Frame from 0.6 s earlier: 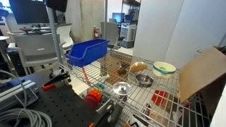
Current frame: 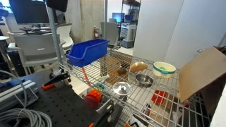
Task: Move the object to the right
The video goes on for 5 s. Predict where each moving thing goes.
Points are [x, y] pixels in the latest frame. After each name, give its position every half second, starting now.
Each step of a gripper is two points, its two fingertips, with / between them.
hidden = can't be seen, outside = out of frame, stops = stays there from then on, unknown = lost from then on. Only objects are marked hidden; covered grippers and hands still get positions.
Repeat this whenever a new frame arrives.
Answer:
white spotted plush toy: [104, 76] [104, 76] [104, 76] [104, 76] [104, 76] [104, 75] [106, 71] [119, 70] [141, 83] [157, 100] [163, 102]
gripper: [56, 9]/[50, 4] [75, 21]/[67, 14] [92, 50]/[87, 42] [105, 70]/[100, 62] [108, 78]/[104, 72] [107, 76]/[105, 74] [109, 71]/[108, 70] [123, 71]/[122, 70] [147, 88]/[146, 87] [163, 106]/[163, 105] [170, 109]/[169, 106]

